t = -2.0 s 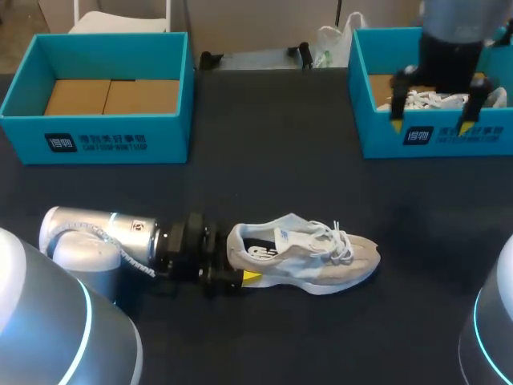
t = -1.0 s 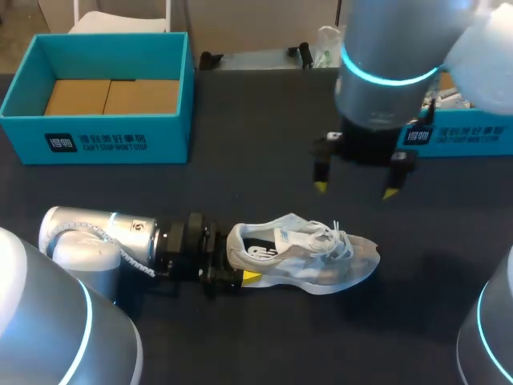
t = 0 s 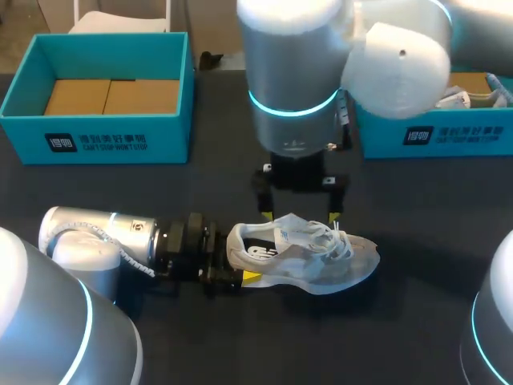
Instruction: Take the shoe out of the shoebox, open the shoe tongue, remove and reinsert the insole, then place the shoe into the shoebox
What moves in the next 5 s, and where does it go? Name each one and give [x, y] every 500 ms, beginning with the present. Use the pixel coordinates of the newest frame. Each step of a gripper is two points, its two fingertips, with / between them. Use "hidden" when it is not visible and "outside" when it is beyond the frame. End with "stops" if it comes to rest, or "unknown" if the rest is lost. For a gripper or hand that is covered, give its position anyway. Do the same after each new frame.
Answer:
robot's right gripper: [276, 218]/[327, 219] [270, 232]/[318, 230] [259, 236]/[305, 231] [266, 241]/[309, 230] [275, 245]/[315, 231] [281, 250]/[320, 235] [295, 242]/[316, 235] [299, 238]/[317, 234] [322, 231]/[323, 231] [346, 239]/[347, 239] [351, 250]/[353, 250]

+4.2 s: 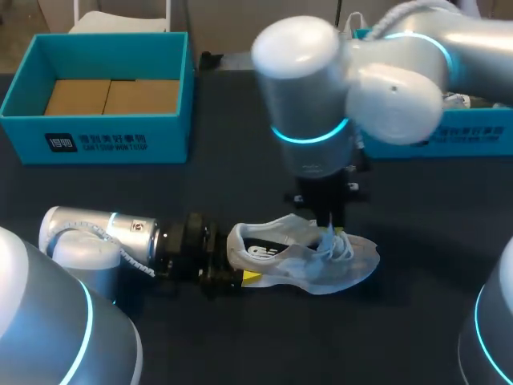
robot's right gripper: [332, 233]/[334, 233] [351, 243]/[352, 243] [349, 253]/[355, 254] [344, 244]/[371, 249] [331, 220]/[361, 221] [291, 217]/[305, 213] [261, 222]/[261, 222] [254, 229]/[254, 229] [257, 230]/[257, 230] [258, 234]/[258, 234] [264, 239]/[264, 239]

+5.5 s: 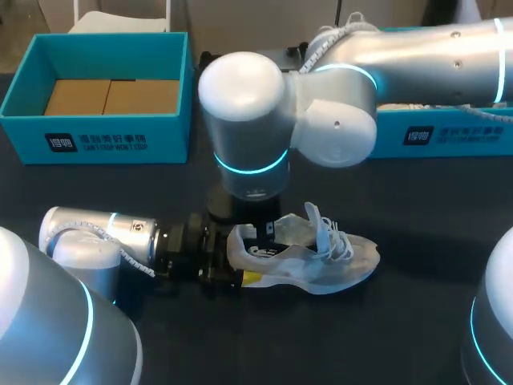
robot's right gripper: [267, 238]/[267, 238] [274, 249]/[274, 249] [288, 246]/[288, 246] [300, 250]/[300, 244] [298, 260]/[298, 246] [299, 271]/[299, 258] [299, 267]/[299, 266] [298, 261]/[298, 260] [302, 249]/[302, 249] [308, 241]/[308, 241] [307, 245]/[302, 232]

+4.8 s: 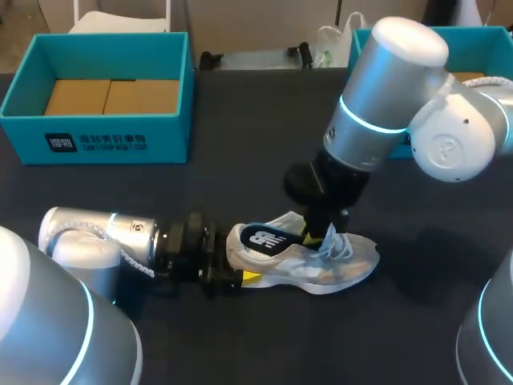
black insole with white logo: [301, 249] [300, 249] [299, 249] [299, 249] [299, 250] [297, 250] [294, 248] [290, 248] [289, 248] [287, 247] [285, 246]
robot's right gripper: [309, 242]/[308, 239] [303, 243]/[298, 229] [291, 243]/[286, 230] [288, 247]/[284, 234] [286, 251]/[283, 243] [286, 244]/[285, 243] [281, 244]/[281, 243] [281, 246]/[276, 239] [282, 247]/[277, 240] [272, 244]/[272, 244] [267, 241]/[266, 241]

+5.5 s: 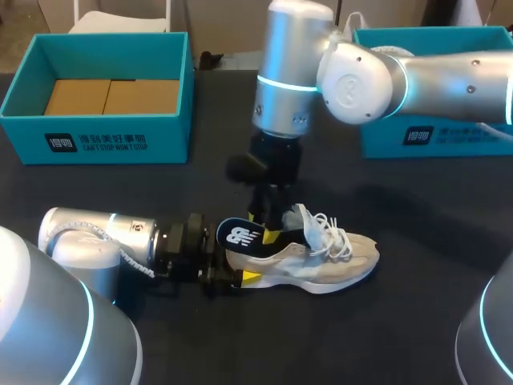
black insole with white logo: [282, 245] [282, 245] [282, 245] [282, 245] [282, 245] [278, 245] [265, 240] [245, 222] [229, 202] [240, 194] [260, 172]
robot's right gripper: [266, 243]/[257, 234] [272, 240]/[263, 229] [270, 239]/[261, 228] [268, 241]/[260, 231] [264, 248]/[258, 239] [256, 246]/[256, 245] [237, 235]/[236, 235] [224, 223]/[223, 222] [211, 197]/[211, 196] [204, 184]/[204, 183] [235, 157]/[234, 156]

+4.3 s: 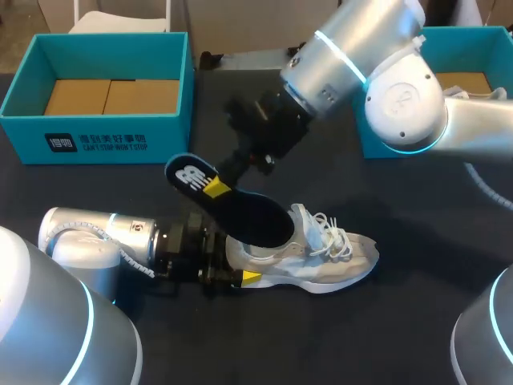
black insole with white logo: [232, 203] [252, 181] [272, 159] [292, 137] [316, 142] [341, 147] [357, 153] [360, 160] stops
robot's left gripper: [262, 245]/[261, 275] [262, 245]/[261, 275] [262, 245]/[261, 275] [262, 245]/[261, 275] [262, 245]/[261, 275] [262, 245]/[261, 275] [262, 245]/[261, 275] [262, 244]/[261, 275] [256, 239]/[254, 275] [241, 241]/[238, 277] [231, 236]/[229, 273]
robot's right gripper: [209, 195]/[208, 194] [223, 163]/[223, 162] [237, 144]/[236, 143] [271, 126]/[271, 125] [292, 128]/[292, 127] [326, 131]/[325, 130] [344, 128]/[343, 127] [350, 136]/[350, 136] [352, 139]/[352, 139] stops

